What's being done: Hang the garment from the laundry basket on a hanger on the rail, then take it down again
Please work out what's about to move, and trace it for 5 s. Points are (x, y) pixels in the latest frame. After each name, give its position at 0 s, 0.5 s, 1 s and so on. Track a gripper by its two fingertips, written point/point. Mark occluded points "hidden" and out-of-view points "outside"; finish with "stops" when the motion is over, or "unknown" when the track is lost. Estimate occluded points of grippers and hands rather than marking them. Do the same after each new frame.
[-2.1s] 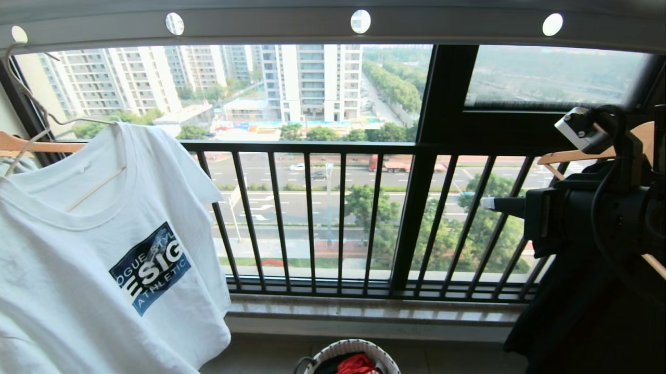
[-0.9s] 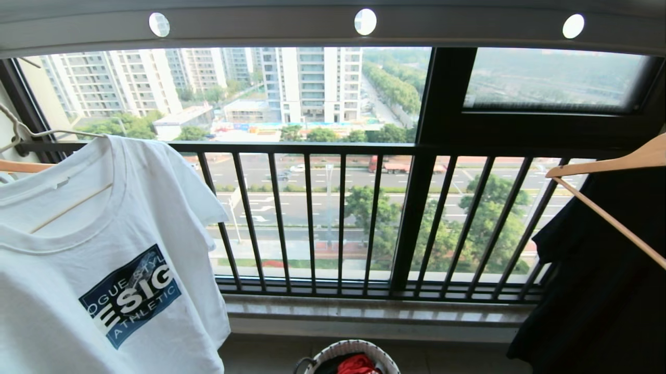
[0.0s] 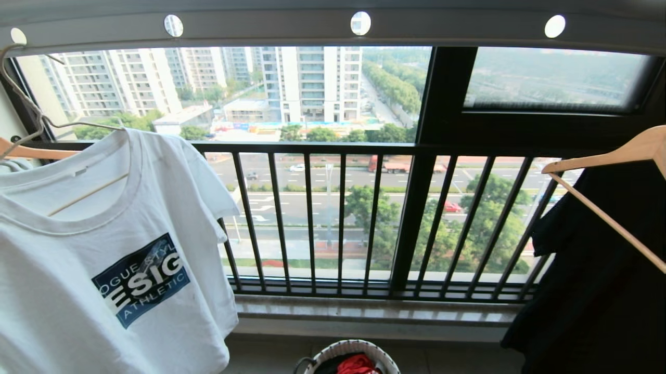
white printed T-shirt: (106, 268) (109, 266) (109, 266) (105, 270) (107, 270) (111, 269) (115, 267) (118, 267) stops
thin metal wire hanger: (56, 158) (59, 156) (52, 160) (37, 169) (36, 169) (46, 164) (55, 159) (53, 159) (50, 161) (44, 164) (40, 167)

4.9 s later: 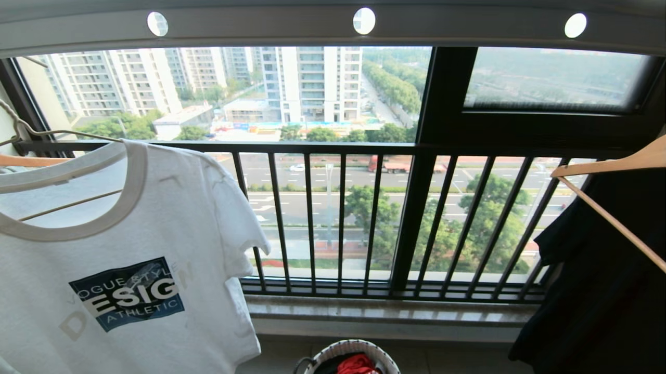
thin metal wire hanger: (38, 167) (46, 163) (56, 157) (58, 156) (49, 160) (39, 166) (41, 165) (50, 160) (58, 155) (54, 158) (43, 163)
robot's left gripper: outside outside outside outside outside outside outside outside outside outside/(19, 155) (15, 155)/(42, 159)

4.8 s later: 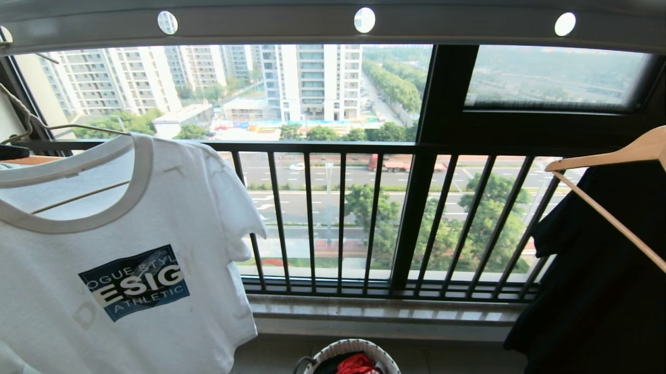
white printed T-shirt: (119, 266) (117, 268) (117, 269) (118, 266) (118, 263) (107, 265) (94, 270) (91, 271) (90, 271) (90, 266) (85, 262)
thin metal wire hanger: (47, 161) (37, 166) (35, 167) (45, 161) (53, 158) (45, 160) (25, 169) (17, 171) (11, 170) (6, 162) (3, 154)
robot's left gripper: (4, 149)/(33, 154) (25, 150)/(50, 156) (42, 146)/(61, 151) (45, 148)/(64, 152) (47, 152)/(59, 155) (38, 147)/(40, 147) (19, 159)/(22, 159) (11, 157)/(14, 157) (2, 152)/(5, 152) outside outside

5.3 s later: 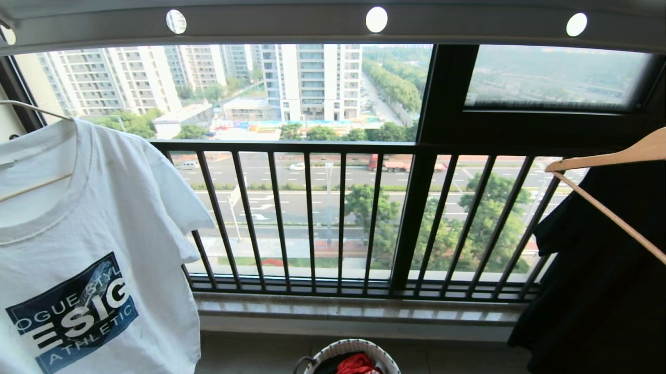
white printed T-shirt: (81, 260) (85, 258) (97, 283) (120, 315) (175, 337) (226, 324) (273, 322) (296, 325) (306, 323) stops
thin metal wire hanger: (0, 149) (0, 141) (19, 177) (61, 226) (166, 265) (242, 247) (292, 250) (316, 257) (324, 253) stops
robot's left gripper: outside outside outside (29, 208)/(31, 209) (153, 247)/(154, 248) (237, 225)/(239, 226) (290, 239)/(292, 240) (311, 245)/(313, 245) (318, 245)/(320, 246) stops
robot's right gripper: outside outside outside outside outside outside outside outside outside (619, 221)/(620, 220) (483, 201)/(484, 201)

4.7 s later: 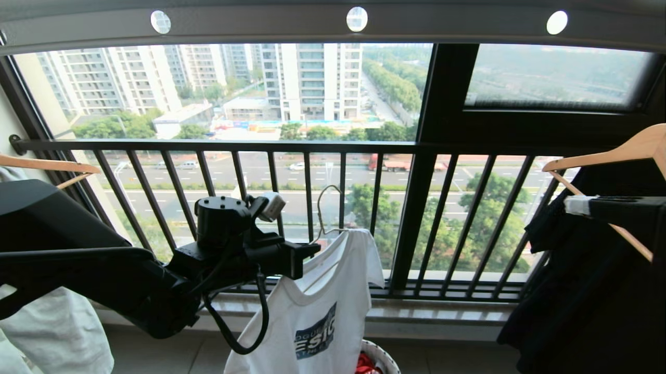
white printed T-shirt: (307, 321) (308, 320) (312, 316) (316, 312) (320, 311) (324, 311) (328, 311) (332, 311) (335, 311) stops
thin metal wire hanger: (326, 252) (324, 250) (328, 246) (332, 242) (335, 240) (338, 239) (340, 238) (342, 239) (344, 240) stops
robot's left gripper: (319, 244)/(321, 244) (318, 241)/(320, 242) (317, 232)/(320, 232) (330, 235)/(333, 235) (335, 233)/(337, 233) (340, 232)/(342, 233) (340, 230)/(342, 231) (342, 232)/(345, 232) (345, 236)/(348, 237) (340, 232)/(342, 232) (338, 231)/(341, 231)
robot's right gripper: (565, 207)/(566, 207) (459, 216)/(460, 215) (413, 231)/(414, 231) (375, 246)/(395, 243) (359, 245)/(394, 241) (355, 243)/(395, 239) (363, 230)/(405, 230) (369, 226)/(411, 227) (375, 225)/(404, 226) (391, 223)/(392, 223) (390, 226)/(391, 226)

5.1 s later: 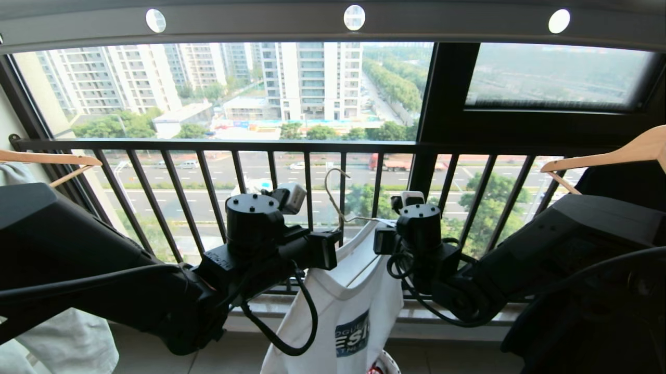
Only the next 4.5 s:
white printed T-shirt: (337, 314) (330, 314) (330, 314) (329, 313) (332, 312) (335, 309) (341, 299) (349, 293) stops
thin metal wire hanger: (347, 243) (344, 242) (343, 242) (343, 241) (344, 241) (343, 237) (346, 229) stops
robot's left gripper: (338, 230)/(341, 230) (346, 230)/(349, 230) (347, 231)/(349, 231) (346, 229)/(349, 229) (344, 228)/(347, 229) (340, 225)/(343, 225) (339, 218)/(342, 218) (338, 214)/(341, 214) stops
robot's right gripper: (390, 227)/(391, 227) (379, 229)/(400, 229) (366, 233)/(401, 232) (364, 236)/(401, 234) (382, 236)/(383, 236) (383, 230)/(384, 230) (405, 212)/(405, 212) (418, 207)/(419, 207) (423, 209)/(423, 209) (424, 212)/(425, 212)

